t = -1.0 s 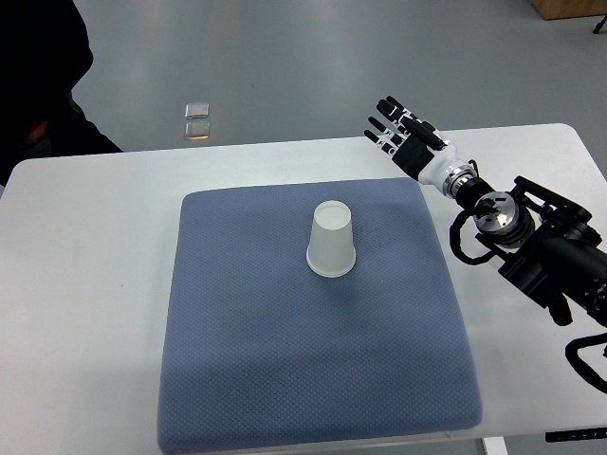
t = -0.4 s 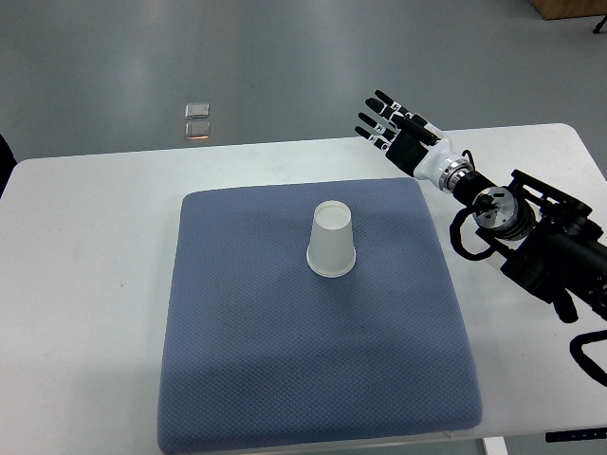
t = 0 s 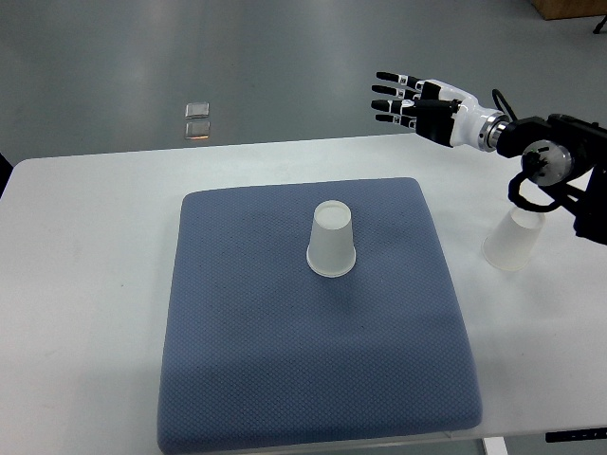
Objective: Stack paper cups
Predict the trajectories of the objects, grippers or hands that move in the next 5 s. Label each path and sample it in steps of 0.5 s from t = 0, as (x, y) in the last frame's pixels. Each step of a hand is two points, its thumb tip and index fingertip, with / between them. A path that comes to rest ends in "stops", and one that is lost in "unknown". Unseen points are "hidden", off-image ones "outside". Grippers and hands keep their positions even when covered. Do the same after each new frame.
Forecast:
white paper cup: (513, 237) (513, 237) (513, 237) (513, 237) (513, 237) (513, 237) (513, 237) (513, 237) (513, 237) (512, 218) (511, 154)
five-fingered robot hand: (403, 111)/(377, 75) (423, 185)/(392, 143) (507, 189)/(451, 152) (556, 164)/(504, 124) (542, 197)/(506, 155) (532, 231)/(507, 190) (531, 246)/(507, 204) (530, 246)/(507, 205) (527, 249)/(504, 208) (525, 225)/(504, 195) (527, 159)/(501, 128)

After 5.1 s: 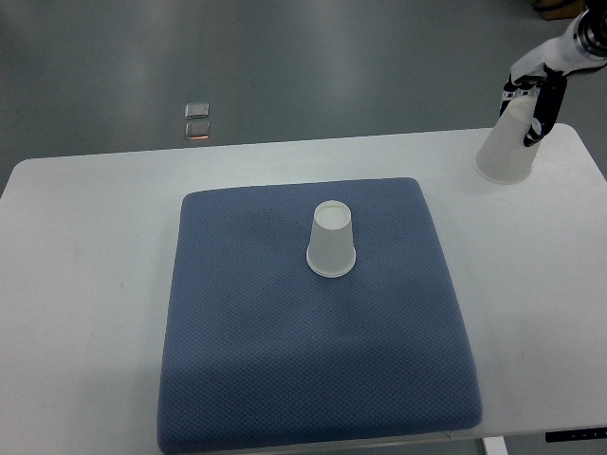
white paper cup: (510, 141) (468, 101) (419, 122) (368, 159) (337, 183) (338, 191) (340, 200) (341, 208) (338, 219) (333, 232) (332, 234)
five-fingered robot hand: (527, 145)/(501, 115) (490, 103)/(455, 74) (440, 125)/(405, 95) (386, 162)/(354, 131) (353, 187)/(324, 156) (354, 196)/(326, 165) (356, 206)/(330, 175) (358, 214)/(332, 183) (352, 212)/(326, 179) (343, 207)/(317, 172) (302, 141)/(297, 102)

